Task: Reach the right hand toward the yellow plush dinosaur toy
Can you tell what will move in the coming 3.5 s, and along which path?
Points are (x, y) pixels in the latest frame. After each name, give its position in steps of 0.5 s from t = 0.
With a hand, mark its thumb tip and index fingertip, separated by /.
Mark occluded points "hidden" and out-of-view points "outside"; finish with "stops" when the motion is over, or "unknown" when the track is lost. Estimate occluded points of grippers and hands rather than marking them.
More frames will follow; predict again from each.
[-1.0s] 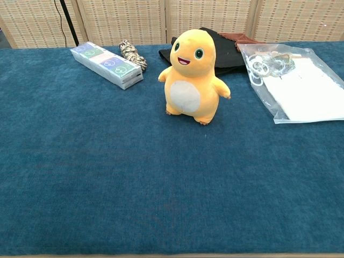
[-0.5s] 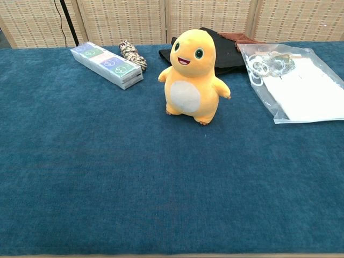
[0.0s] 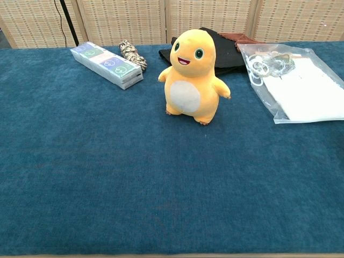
black five-fingered robot hand: outside (281, 120)/(277, 91) (239, 113)/(242, 88) (230, 112)/(236, 91) (224, 101)/(232, 86) (221, 102)/(230, 89) (219, 98)/(228, 88) (219, 92)/(227, 84)

